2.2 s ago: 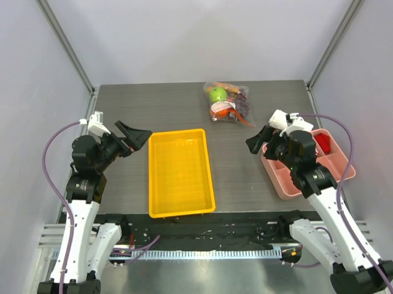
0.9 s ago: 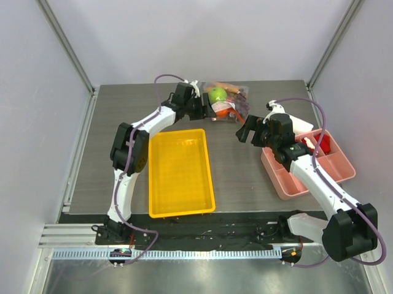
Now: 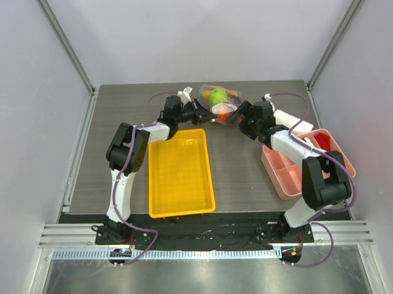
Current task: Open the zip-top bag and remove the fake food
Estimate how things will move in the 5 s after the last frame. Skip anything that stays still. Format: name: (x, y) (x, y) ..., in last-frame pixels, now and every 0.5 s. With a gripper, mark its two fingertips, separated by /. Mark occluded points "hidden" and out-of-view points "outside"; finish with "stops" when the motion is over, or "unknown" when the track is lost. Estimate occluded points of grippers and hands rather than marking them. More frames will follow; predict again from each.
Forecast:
clear zip-top bag of fake food: (222, 104) (219, 105) (219, 102) (220, 98) (220, 96) (221, 95) (216, 93) (212, 94) (212, 100) (211, 105) (211, 106)
small orange pumpkin: (223, 113) (226, 113) (229, 107) (232, 101) (234, 98) (234, 91) (228, 84) (214, 84) (206, 93) (204, 99) (205, 101)
bunch of purple grapes: (236, 105) (232, 104) (227, 96) (223, 87) (222, 83) (220, 81) (214, 83) (202, 93) (195, 104) (194, 110) (196, 112)
robot's left gripper: (217, 116)/(217, 116) (222, 120)/(222, 119) (223, 130)/(235, 128) (200, 84)/(208, 81) (213, 112)/(218, 109) (216, 122)/(221, 120) (209, 94)/(219, 94) (195, 73)/(208, 77) (189, 71)/(199, 78) (203, 80)/(207, 87) (205, 79)/(206, 82)
robot's right gripper: (228, 119)/(242, 130) (235, 108)/(244, 122) (233, 83)/(246, 94) (238, 107)/(249, 120) (236, 97)/(243, 111) (241, 87)/(245, 91) (238, 80)/(238, 80) (216, 69)/(216, 69) (209, 75)/(209, 75) (207, 84)/(207, 84) (208, 89)/(208, 88)

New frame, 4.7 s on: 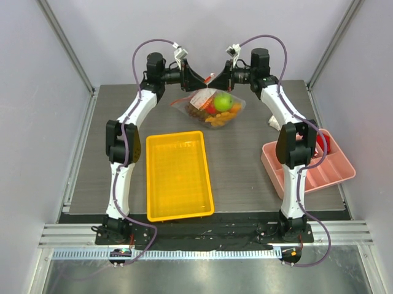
clear zip-top bag of fake food: (211, 106) (211, 107) (211, 108) (213, 113) (211, 114) (205, 111) (209, 108) (212, 108) (213, 110) (214, 112) (210, 114)
small orange pumpkin: (204, 100) (205, 101) (204, 103) (205, 106) (203, 109) (195, 104) (201, 97) (204, 96) (206, 97) (207, 99) (204, 100)
bunch of purple grapes: (195, 111) (196, 113) (196, 116) (197, 120) (197, 123) (192, 121) (199, 114) (202, 113) (203, 115) (204, 117) (196, 115)
robot's left gripper: (205, 82)/(207, 85) (207, 80)/(208, 83) (210, 81)/(210, 84) (211, 86)/(211, 87) (207, 88)/(207, 88) (201, 76)/(201, 76) (180, 94)/(181, 94) (179, 105)/(180, 105) (188, 113)/(189, 113) (191, 114)/(193, 114) (191, 100)/(194, 99)
robot's right gripper: (207, 86)/(207, 86) (208, 89)/(208, 89) (207, 90)/(207, 90) (207, 90)/(207, 90) (210, 95)/(212, 92) (211, 103)/(222, 98) (196, 73)/(210, 67) (205, 87)/(220, 84) (207, 94)/(222, 91) (212, 100)/(227, 97) (215, 100)/(215, 100)

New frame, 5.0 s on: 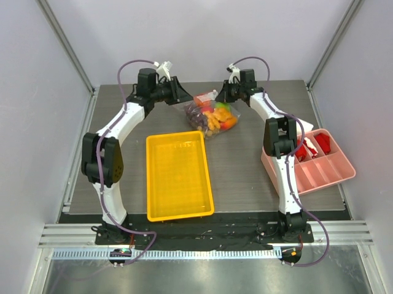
clear zip-top bag of fake food: (210, 115) (209, 107) (206, 101) (206, 111) (207, 111) (205, 107) (199, 102) (207, 107) (212, 108) stops
small orange pumpkin: (204, 100) (200, 97) (198, 95) (199, 103) (199, 103) (198, 101) (199, 95) (203, 99) (209, 101) stops
bunch of purple grapes: (195, 115) (200, 116) (200, 113) (199, 124) (199, 124) (198, 121) (192, 114) (196, 117) (199, 117) stops
robot's left gripper: (190, 99)/(193, 98) (181, 90)/(189, 87) (182, 91)/(187, 90) (184, 88)/(187, 88) (193, 88)/(191, 86) (197, 84)/(197, 84) (206, 82)/(206, 82) (211, 90)/(211, 91) (206, 82)/(206, 86) (216, 83)/(218, 86) (217, 78)/(218, 81)
robot's right gripper: (215, 100)/(215, 100) (205, 94)/(205, 94) (202, 87)/(202, 87) (203, 93)/(203, 93) (203, 94)/(203, 94) (205, 95)/(216, 84) (211, 95)/(222, 81) (212, 94)/(213, 91) (216, 93)/(216, 93) stops

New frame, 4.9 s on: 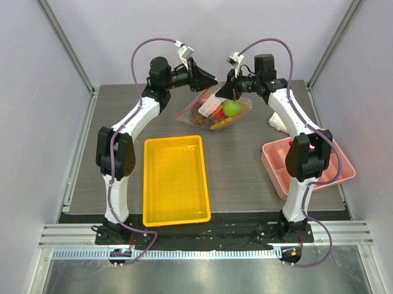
clear zip-top bag of fake food: (214, 108) (214, 109) (215, 110) (214, 113) (218, 108) (221, 105) (226, 107) (225, 108) (224, 108) (224, 106) (230, 112)
small orange pumpkin: (211, 102) (211, 103) (212, 104) (208, 108) (215, 101) (217, 98) (222, 100) (221, 102) (219, 102) (222, 99) (229, 107)
bunch of purple grapes: (200, 117) (201, 118) (201, 119) (200, 121) (206, 118) (208, 115) (212, 116) (211, 117) (209, 116) (215, 120) (224, 119)
robot's left gripper: (216, 79)/(218, 82) (218, 81)/(218, 82) (218, 82)/(218, 82) (208, 94)/(209, 94) (187, 123)/(187, 123) (183, 114)/(192, 118) (193, 87)/(198, 90) (198, 91)/(202, 94) (208, 96)/(209, 97) (211, 98)/(211, 98) (221, 103)/(221, 103)
robot's right gripper: (216, 95)/(216, 95) (215, 95)/(216, 95) (213, 90)/(214, 89) (212, 93)/(212, 93) (225, 80)/(225, 80) (224, 78)/(224, 78) (221, 85)/(221, 85) (219, 86)/(219, 86) (218, 87)/(218, 87) (226, 75)/(241, 78) (222, 95)/(238, 98)

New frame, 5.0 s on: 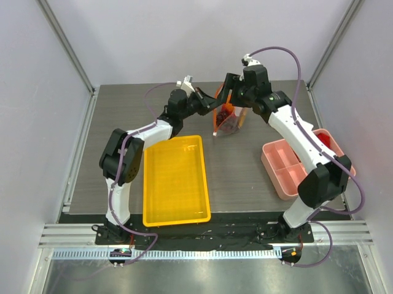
small orange pumpkin: (229, 108) (236, 114) (237, 115) (236, 113) (237, 103) (237, 103) (237, 102) (236, 102) (236, 102) (230, 103) (215, 105)
bunch of purple grapes: (225, 119) (227, 121) (228, 121) (225, 121) (232, 118) (234, 118) stops
robot's left gripper: (222, 101)/(222, 101) (224, 100)/(224, 100) (224, 100)/(224, 100) (224, 100)/(224, 100) (221, 101)/(222, 101) (212, 106)/(215, 105) (219, 101)/(224, 99) (224, 106)/(229, 103) (227, 105)/(235, 100) (227, 104)/(229, 102) (210, 107)/(215, 104)
robot's right gripper: (220, 96)/(236, 99) (230, 107)/(245, 110) (236, 109)/(250, 111) (241, 113)/(250, 114) (246, 95)/(246, 95) (233, 93)/(233, 93) (229, 91)/(230, 91) (227, 92)/(227, 92) (224, 93)/(224, 93) (226, 92)/(226, 92) (232, 92)/(233, 92)

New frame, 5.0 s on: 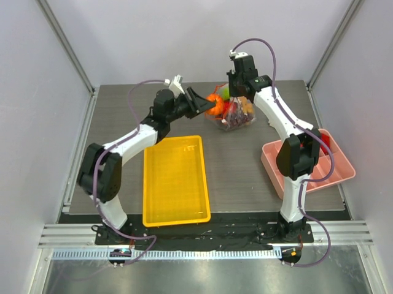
clear zip-top bag of fake food: (232, 108) (231, 108) (230, 108) (231, 109) (231, 109) (233, 110) (234, 109) (232, 111) (230, 112) (225, 111) (221, 109)
small orange pumpkin: (214, 105) (192, 148) (183, 171) (185, 169) stops
bunch of purple grapes: (236, 119) (234, 119) (233, 119) (233, 120) (233, 121) (236, 119) (237, 118) (233, 118) (225, 108) (217, 91) (209, 74)
robot's left gripper: (210, 107)/(215, 104) (179, 167)/(186, 164) (172, 172)/(189, 166) (206, 113)/(208, 112) (216, 111)/(222, 109) (216, 123)/(224, 122) (222, 123)/(225, 123) (224, 119)/(224, 119) (223, 99)/(224, 99) (208, 86)/(208, 86) (213, 53)/(213, 53)
robot's right gripper: (232, 92)/(233, 92) (230, 92)/(230, 92) (227, 94)/(227, 94) (226, 95)/(226, 95) (225, 96)/(225, 96) (222, 94)/(223, 94) (222, 95)/(222, 95) (225, 100)/(225, 100) (230, 98)/(230, 98) (236, 97)/(236, 97) (234, 97)/(234, 97)

